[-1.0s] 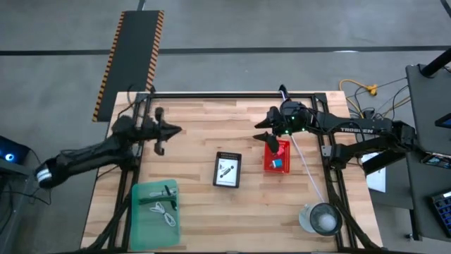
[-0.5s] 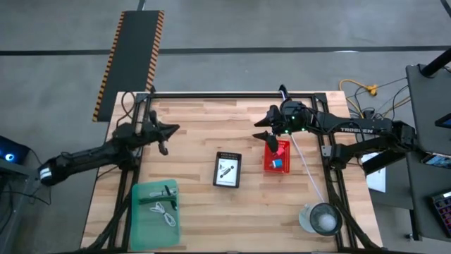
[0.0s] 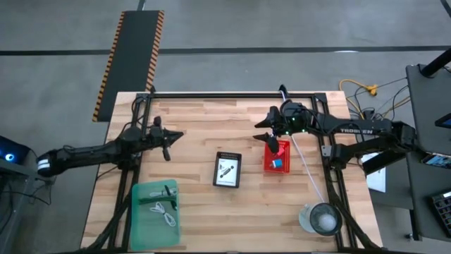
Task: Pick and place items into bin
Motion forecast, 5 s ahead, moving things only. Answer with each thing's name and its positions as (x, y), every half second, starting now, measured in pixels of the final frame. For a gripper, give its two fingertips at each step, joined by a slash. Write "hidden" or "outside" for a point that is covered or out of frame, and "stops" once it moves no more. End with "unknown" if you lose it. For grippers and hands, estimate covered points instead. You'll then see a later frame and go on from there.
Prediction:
robot's right gripper: (253, 137)/(254, 128) (257, 140)/(256, 130) (265, 142)/(264, 136) (269, 139)/(269, 139) (278, 142)/(278, 142) (288, 145)/(288, 145) stops

